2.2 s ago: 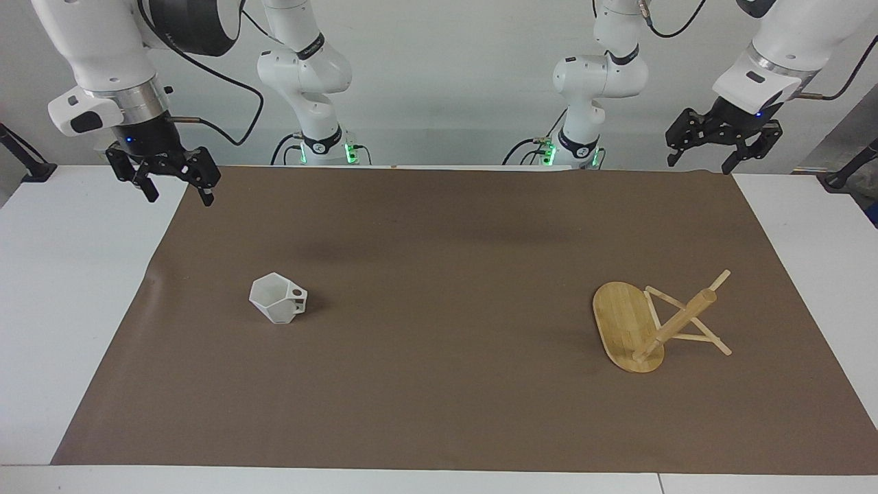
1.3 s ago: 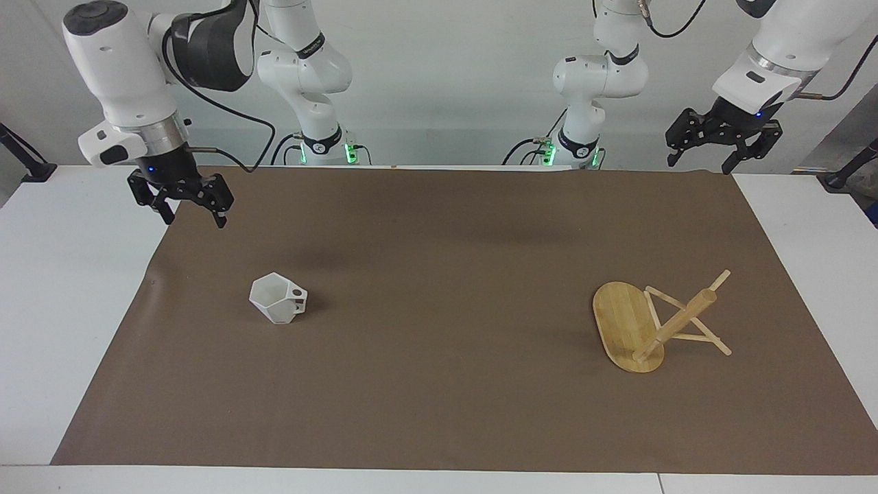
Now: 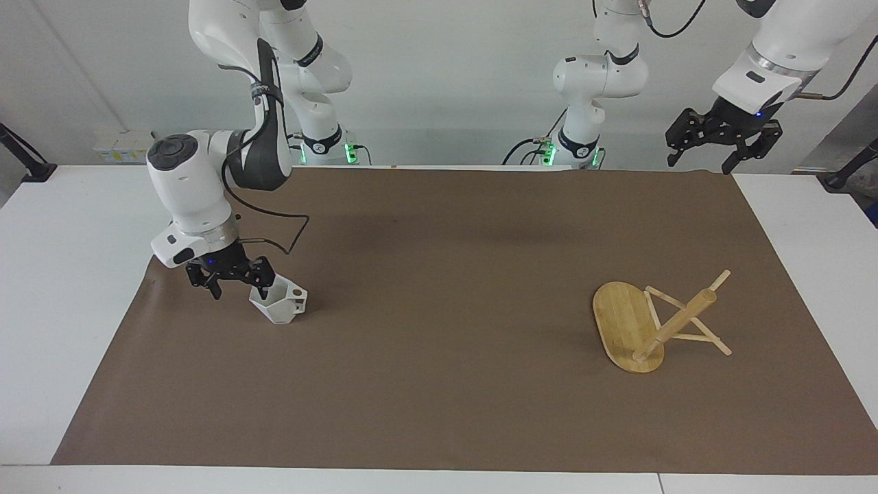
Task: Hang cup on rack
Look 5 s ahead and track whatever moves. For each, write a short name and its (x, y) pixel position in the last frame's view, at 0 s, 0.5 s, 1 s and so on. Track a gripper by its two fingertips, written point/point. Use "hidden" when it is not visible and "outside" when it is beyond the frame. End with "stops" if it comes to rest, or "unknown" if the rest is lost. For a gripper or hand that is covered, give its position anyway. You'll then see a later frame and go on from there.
white faceted cup: (279, 298) (279, 298) (279, 298) (279, 298) (279, 299) (279, 300) (296, 295) (350, 279) (423, 253) (464, 228) (497, 207)
robot's left gripper: (674, 162)/(725, 168) (674, 162)/(725, 168) (674, 162)/(725, 168) (703, 155)/(751, 157) (700, 153)/(749, 156) (674, 155)/(725, 162) (640, 159)/(689, 173) (611, 158)/(654, 182) (587, 152)/(620, 188) (578, 157)/(602, 196) (564, 176)/(582, 213)
robot's right gripper: (220, 296)/(263, 296) (230, 297)/(271, 299) (232, 297)/(271, 299) (240, 300)/(265, 301) (252, 302)/(255, 302) (253, 302)/(254, 302) (264, 297)/(267, 297) (321, 286)/(323, 286) (396, 260)/(398, 259) (438, 237)/(440, 236) (472, 218)/(474, 217)

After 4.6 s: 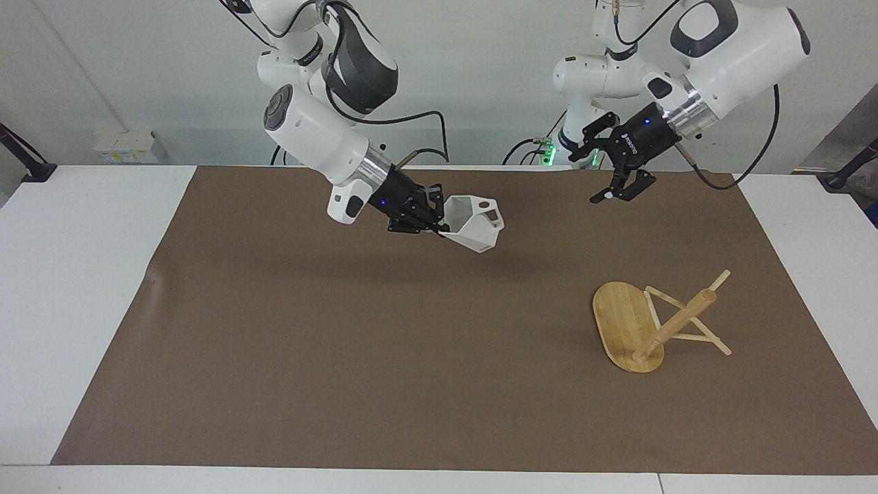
white faceted cup: (472, 222) (505, 202) (530, 192) (531, 192) (531, 192) (531, 192) (532, 194) (536, 197) (555, 221) (574, 245) (582, 264)
robot's left gripper: (573, 161)/(594, 200) (557, 178)/(574, 215) (543, 187)/(558, 225) (536, 190)/(548, 223) (536, 193)/(546, 220) (536, 193)/(546, 220) (538, 195)/(550, 222) (542, 197)/(554, 224) (558, 218)/(577, 244) (571, 234)/(596, 257) (576, 247)/(606, 265)
robot's right gripper: (445, 234)/(447, 233) (479, 216)/(481, 215) (504, 206)/(506, 204) (505, 206)/(507, 205) (505, 208)/(507, 207) (505, 208)/(507, 207) (494, 212)/(519, 193) (461, 241)/(493, 220) (367, 287)/(398, 276) (297, 291)/(340, 285) (237, 266)/(281, 266)

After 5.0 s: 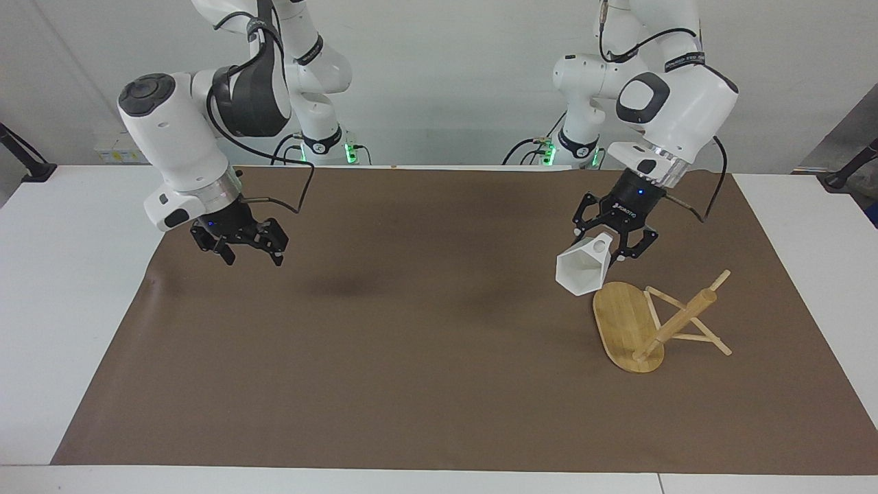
white faceted cup: (583, 266) (594, 285) (616, 295) (628, 302) (637, 307) (646, 312) (651, 316) stops
robot's left gripper: (576, 248)/(605, 266) (584, 270)/(615, 285) (606, 279)/(638, 292) (607, 286)/(638, 297) (614, 291)/(644, 300) (620, 295)/(647, 301) (619, 289)/(656, 298) (654, 255)/(698, 260) (652, 202)/(700, 206) (643, 190)/(693, 193) (640, 193)/(690, 194)
robot's right gripper: (234, 262)/(279, 263) (215, 224)/(260, 226) (205, 201)/(252, 203) (200, 200)/(246, 203) (191, 205)/(240, 208) stops

